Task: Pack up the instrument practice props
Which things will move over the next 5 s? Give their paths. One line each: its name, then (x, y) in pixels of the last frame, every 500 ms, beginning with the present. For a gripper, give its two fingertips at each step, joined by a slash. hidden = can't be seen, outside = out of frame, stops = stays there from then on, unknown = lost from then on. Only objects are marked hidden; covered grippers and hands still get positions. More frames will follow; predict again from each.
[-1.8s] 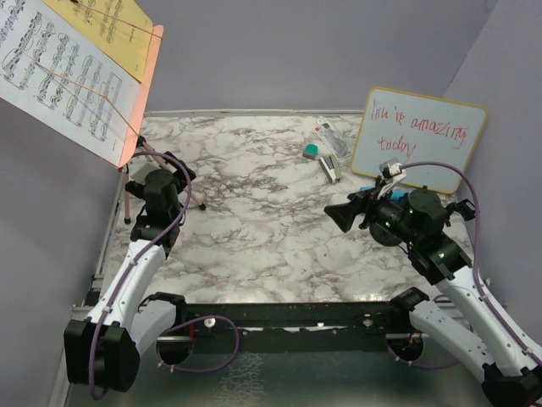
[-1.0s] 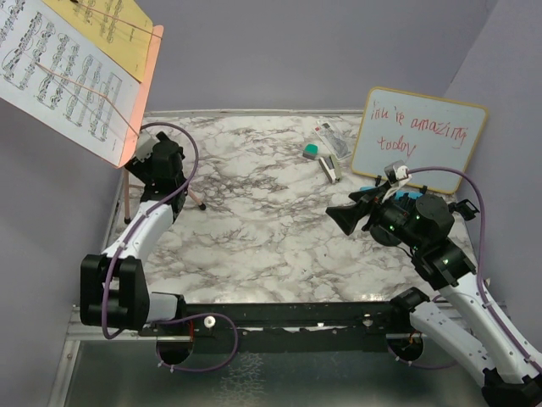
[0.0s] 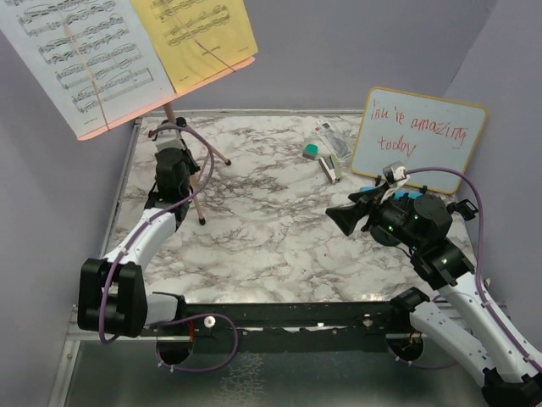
pink music stand: (142, 83) (201, 80) (245, 79) (262, 80) (272, 79) (285, 79) (285, 80) (287, 83) (286, 86) stops
yellow music sheet: (193, 37) (251, 38) (296, 40) (314, 41) (323, 44) (339, 49) (338, 51) (342, 53) (338, 58) stops
white music sheet: (85, 57) (142, 50) (186, 47) (203, 48) (214, 46) (230, 43) (228, 45) (230, 46) (226, 48) stops
robot's left gripper: (185, 151)/(190, 150) (235, 143)/(239, 143) (268, 146)/(273, 146) (274, 149)/(278, 150) (272, 150)/(276, 152) (275, 152)/(279, 154) (273, 154)/(277, 155) (275, 156)/(279, 158) (271, 162)/(275, 164) (256, 158)/(274, 168) (232, 159)/(260, 169)
robot's right gripper: (328, 208)/(349, 195) (328, 207)/(350, 194) (326, 207)/(348, 195) (327, 207)/(349, 196) (327, 207)/(349, 196) (327, 207)/(350, 196) (327, 205)/(351, 198) (328, 201)/(351, 193) (327, 198)/(352, 192) (333, 183)/(358, 183) (376, 144)/(396, 152)

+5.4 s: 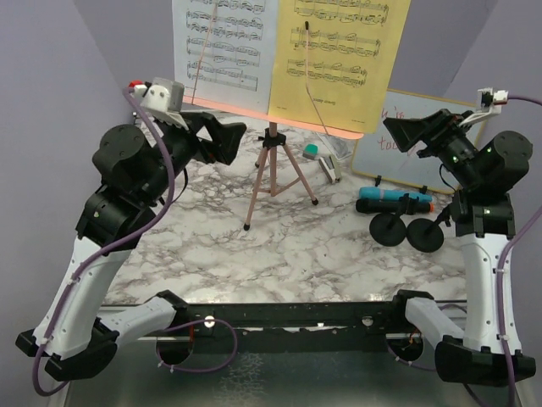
yellow music sheet: (335, 61) (335, 61) (335, 60) (335, 60) (335, 60) (336, 60) (339, 60) (356, 59) (378, 60) (413, 64) (454, 77)
robot's left gripper: (212, 115)/(246, 125) (261, 94)/(287, 101) (269, 74)/(290, 79) (295, 69)/(313, 72) (304, 61)/(315, 62) (313, 62)/(318, 63) (313, 62)/(313, 62) (312, 61)/(312, 61) (307, 59)/(307, 59) (303, 58)/(306, 58) (293, 61)/(310, 61)
robot's right gripper: (387, 119)/(408, 119) (395, 88)/(414, 74) (375, 74)/(391, 61) (358, 64)/(376, 54) (352, 63)/(373, 55) (348, 63)/(371, 54) (354, 66)/(378, 59) (372, 64)/(386, 59) (398, 59)/(399, 58) (431, 71)/(432, 71) (462, 98)/(463, 98)

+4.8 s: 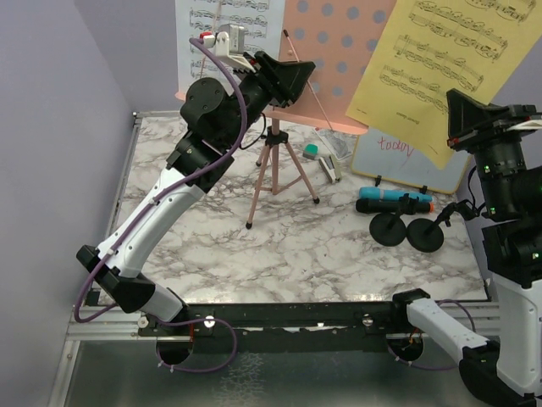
yellow music sheet: (444, 68) (470, 90) (465, 121) (384, 160) (345, 189) (331, 198) (326, 201) (317, 204) (305, 204) (276, 204) (222, 200)
robot's left gripper: (299, 60)/(309, 60) (285, 65)/(309, 66) (274, 89)/(303, 102) (263, 142)/(286, 174) (268, 190)/(287, 201) (276, 193)/(287, 189) (288, 193)/(292, 190) (285, 193)/(286, 192) (279, 196)/(279, 196) (243, 187)/(243, 187) (220, 176)/(220, 176)
robot's right gripper: (453, 88)/(454, 88) (482, 112)/(483, 113) (463, 132)/(464, 133) (385, 153)/(385, 153) (351, 180)/(351, 180) (345, 178)/(345, 178) (343, 181)/(343, 180) (342, 183)/(342, 182) (340, 185)/(342, 183) (342, 189)/(355, 184) (346, 195)/(365, 189)

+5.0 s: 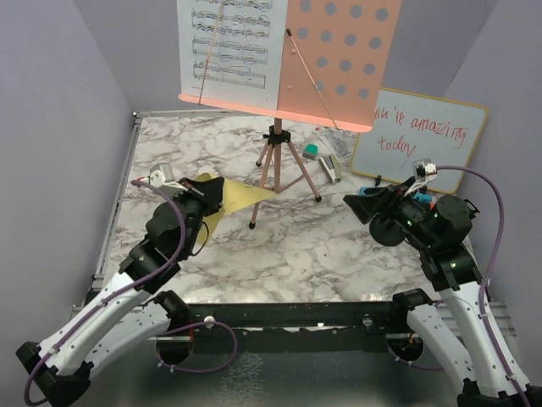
yellow music sheet: (224, 202) (189, 171) (166, 105) (182, 141) (186, 158) (178, 163) (171, 170) (172, 177) (181, 172) (180, 179) (175, 190)
robot's left gripper: (221, 177)/(221, 177) (180, 146)/(180, 146) (154, 81)/(154, 81) (178, 159)/(178, 159) (184, 170)/(184, 170) (190, 167)/(190, 167) (177, 182)/(177, 182) (179, 190)/(179, 190) (177, 185)/(177, 185) (174, 188)/(174, 188) (149, 204)/(149, 204)
robot's right gripper: (346, 195)/(365, 189) (348, 196)/(369, 188) (348, 195)/(370, 187) (348, 196)/(370, 187) (349, 195)/(372, 187) (350, 194)/(373, 186) (350, 194)/(373, 187) (351, 195)/(374, 187) (352, 197)/(376, 187) (353, 203)/(376, 190) (347, 210)/(369, 194)

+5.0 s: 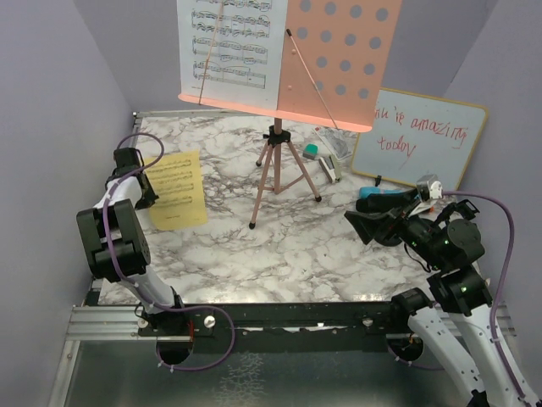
pink music stand: (285, 85) (285, 85) (285, 85) (285, 85) (285, 85) (285, 85) (280, 85) (271, 86) (250, 89) (260, 88) (260, 88)
yellow music sheet: (174, 191) (163, 194) stops
white music sheet: (231, 48) (231, 48) (231, 48) (231, 48) (231, 48) (231, 48) (228, 50) (222, 52) (213, 61) (235, 64) (235, 64)
robot's left gripper: (147, 205)/(147, 204) (127, 206)/(133, 204) (113, 200)/(132, 195) (169, 172)/(192, 166) (240, 187)/(259, 187) (261, 175)/(279, 179) (265, 172)/(277, 176) (271, 177)/(274, 178) (277, 178)/(280, 179) (292, 173)/(295, 174) (275, 176)/(294, 180)
robot's right gripper: (347, 211)/(368, 195) (344, 212)/(365, 196) (342, 211)/(363, 196) (326, 212)/(344, 199) (314, 196)/(334, 188) (307, 188)/(323, 184) (304, 179)/(313, 178) (300, 171)/(305, 169) (286, 160)/(290, 157) (285, 155)/(288, 152) (296, 169)/(313, 157)

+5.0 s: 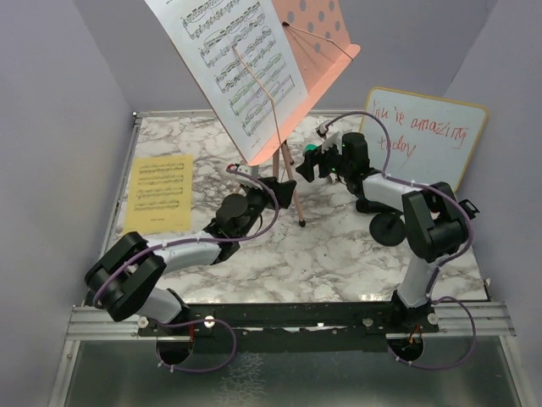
white music sheet: (235, 64) (235, 64) (235, 64) (235, 64) (235, 64) (235, 64) (234, 64) (234, 63) (226, 64) (214, 69) (203, 75)
robot's left gripper: (276, 177)/(294, 180) (233, 168)/(255, 164) (197, 147)/(222, 138) (169, 123)/(199, 114) (171, 115)/(200, 115) (196, 99)/(217, 102) (201, 92)/(218, 92) (201, 84)/(218, 82) (208, 79)/(222, 78) (201, 79)/(205, 79) (191, 88)/(192, 88)
robot's right gripper: (296, 169)/(312, 157) (315, 161)/(338, 154) (325, 155)/(346, 147) (306, 132)/(324, 113) (283, 123)/(297, 98) (261, 107)/(272, 84) (259, 88)/(264, 79) (259, 80)/(260, 78) (253, 80)/(253, 79) (262, 80)/(263, 80) (267, 82)/(267, 81)

